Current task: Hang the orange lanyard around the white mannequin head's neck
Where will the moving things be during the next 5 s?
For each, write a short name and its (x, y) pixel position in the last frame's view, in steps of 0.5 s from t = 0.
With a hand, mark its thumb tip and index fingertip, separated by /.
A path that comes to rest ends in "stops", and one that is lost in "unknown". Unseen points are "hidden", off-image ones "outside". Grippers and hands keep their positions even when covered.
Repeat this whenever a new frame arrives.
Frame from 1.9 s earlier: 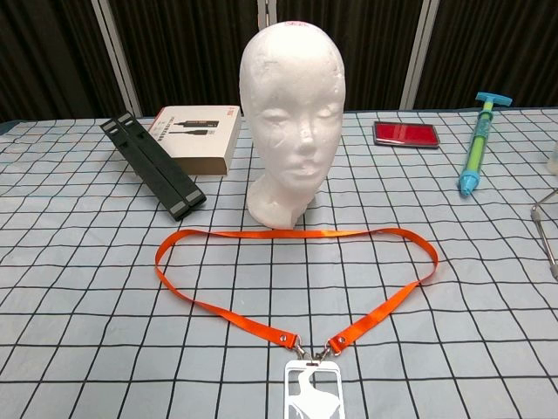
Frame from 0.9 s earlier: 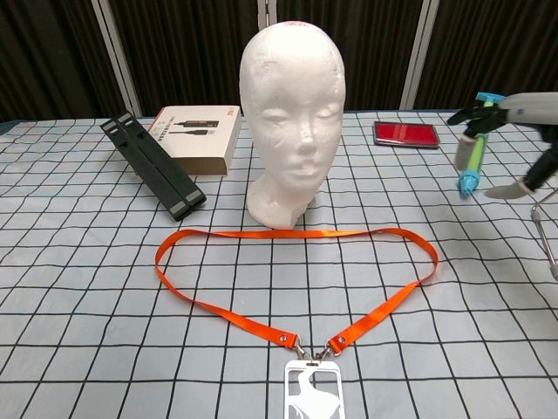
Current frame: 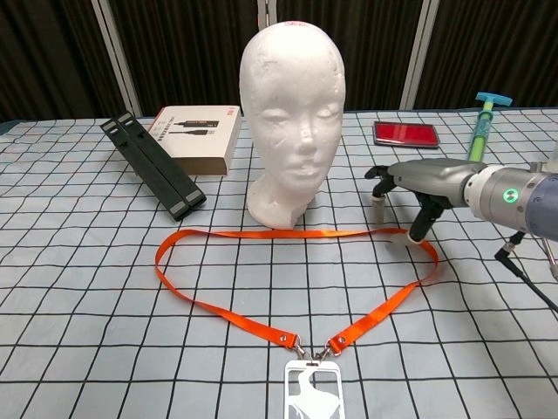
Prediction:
orange lanyard with badge holder: (299, 307) (300, 308) (303, 308) (308, 309) (309, 310) (309, 309) (309, 309) (310, 310) (306, 292) (295, 232) (295, 127)
left robot hand: outside outside outside (80, 210)/(108, 166) (175, 218)/(192, 194) (192, 230)/(205, 214) (203, 238)/(210, 231) (203, 239)/(207, 235) (170, 206)/(173, 198) (137, 114)/(139, 106) (151, 30)/(150, 23)
right robot hand: (391, 237)/(378, 222) (393, 236)/(389, 231) (399, 233)/(396, 228) (414, 239)/(410, 233) (415, 243)/(411, 238) (417, 241)/(412, 235) (419, 238)/(415, 233) (423, 234)/(420, 229) (429, 207)/(424, 202) (437, 116)/(432, 110) (439, 12)/(433, 4)

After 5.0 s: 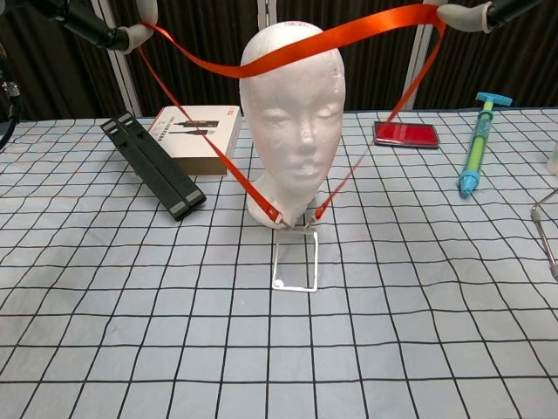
orange lanyard with badge holder: (295, 127) (299, 122) (297, 132) (295, 163) (294, 200) (294, 200) (294, 200) (294, 200) (294, 200) (292, 204) (290, 215)
left robot hand: (151, 30)/(150, 23) (163, 1)/(160, 0) (177, 19)/(178, 15) (182, 41)/(187, 15) (139, 62)/(145, 0) (84, 68)/(87, 0) outside outside outside outside outside
right robot hand: (439, 12)/(433, 4) (449, 0)/(442, 0) (425, 21)/(422, 17) (411, 45)/(408, 17) (449, 41)/(437, 0) (524, 36)/(478, 35) (497, 127)/(412, 128) (373, 227)/(301, 220) (347, 260)/(284, 254) (346, 278)/(285, 274) (351, 306)/(283, 308)

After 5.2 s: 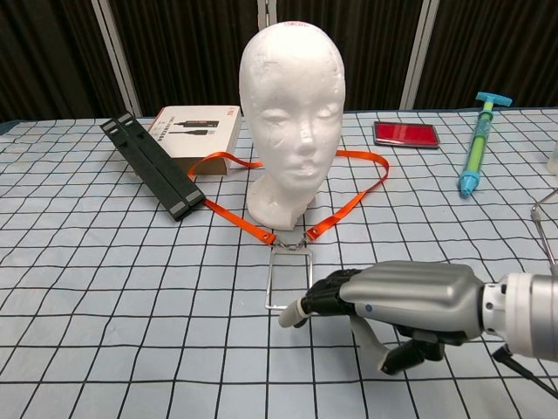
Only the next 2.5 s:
orange lanyard with badge holder: (289, 220) (289, 220) (291, 231) (294, 255) (295, 262) (295, 262)
right robot hand: (354, 318)/(282, 323) (349, 290)/(281, 292) (353, 314)/(288, 313) (371, 362)/(294, 366) (393, 354)/(304, 354) outside

